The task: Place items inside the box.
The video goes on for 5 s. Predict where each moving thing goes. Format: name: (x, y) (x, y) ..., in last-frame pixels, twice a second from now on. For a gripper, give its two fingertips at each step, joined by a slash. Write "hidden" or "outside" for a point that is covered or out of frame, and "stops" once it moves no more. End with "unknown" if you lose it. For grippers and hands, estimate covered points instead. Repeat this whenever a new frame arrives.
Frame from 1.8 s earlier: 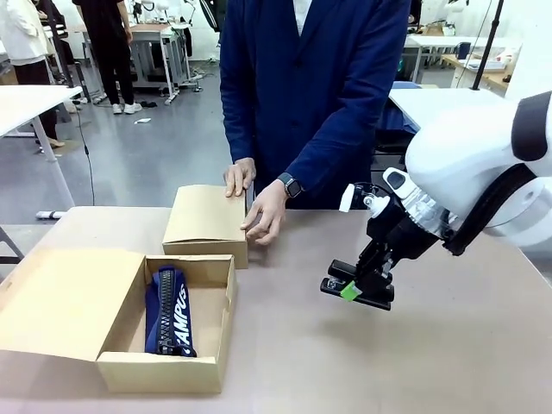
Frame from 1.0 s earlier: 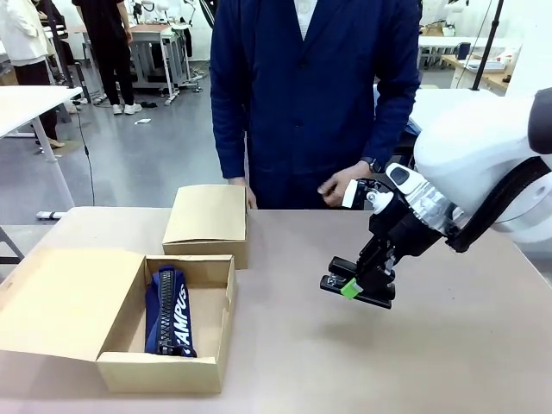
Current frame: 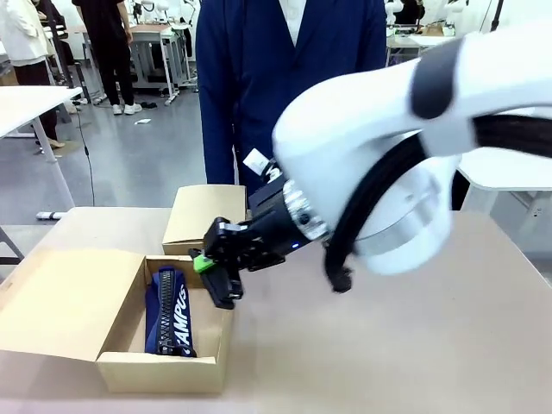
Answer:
black stapler: (216, 279) (208, 293) (201, 307) (207, 319) (216, 326) stops
robot's right gripper: (211, 272)/(194, 266) (201, 304)/(183, 301) (197, 306)/(179, 304) (193, 294)/(161, 287) (205, 289)/(159, 279) (266, 290)/(228, 270) (370, 194)/(365, 144) (511, 211)/(518, 166) (549, 245)/outside (540, 236)/(550, 195) (540, 236)/(550, 195)

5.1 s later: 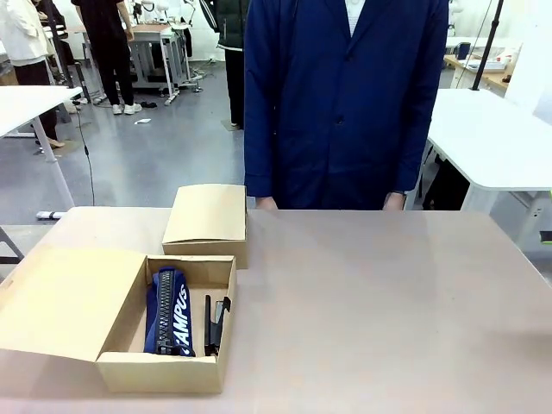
large cardboard box with hinged lid: (121, 318) (121, 318) (121, 318) (121, 318) (121, 318) (121, 318) (121, 317) (121, 312) (121, 307) (128, 306) (145, 312)
robot's left gripper: outside outside outside outside outside outside outside (19, 325)/(33, 286) (25, 299)/(44, 258) (33, 286)/(56, 242) (111, 281)/(129, 242)

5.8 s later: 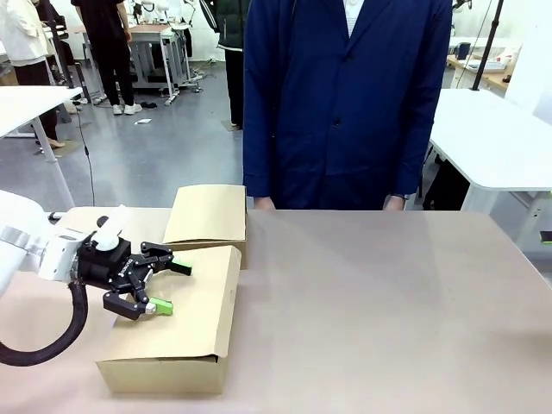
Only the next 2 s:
robot's left gripper: (169, 306)/(186, 269) (172, 311)/(190, 274) (148, 285)/(168, 250) outside/(30, 223) outside

